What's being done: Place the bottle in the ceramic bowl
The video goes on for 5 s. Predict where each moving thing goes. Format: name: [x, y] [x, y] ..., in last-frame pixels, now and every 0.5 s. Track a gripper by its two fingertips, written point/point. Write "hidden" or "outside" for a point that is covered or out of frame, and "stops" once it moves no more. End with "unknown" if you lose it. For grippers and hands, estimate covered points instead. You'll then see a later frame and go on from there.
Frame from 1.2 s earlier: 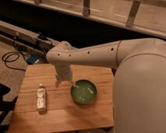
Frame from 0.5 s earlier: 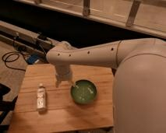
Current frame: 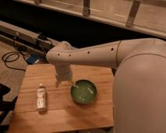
robot's right gripper: [59, 88]/[75, 86] [55, 85]/[71, 83] [41, 82]/[57, 79] [44, 82]/[60, 78] [42, 85]/[57, 81] [35, 88]/[50, 83] [34, 88]/[49, 83] [34, 93]/[49, 87] [36, 96]/[50, 91] [37, 98]/[46, 95] [42, 96]/[43, 95]

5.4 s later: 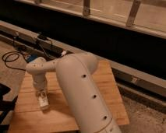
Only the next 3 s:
small plastic bottle with white label: [42, 98] [48, 91] [49, 88] [57, 84] [71, 85] [77, 87] [79, 87]
robot's right gripper: [42, 95]/[43, 95] [48, 87]/[49, 86] [48, 86]/[49, 86] [57, 79]/[58, 79] [71, 79]/[72, 79] [77, 82]/[78, 82] [80, 79]/[81, 79]

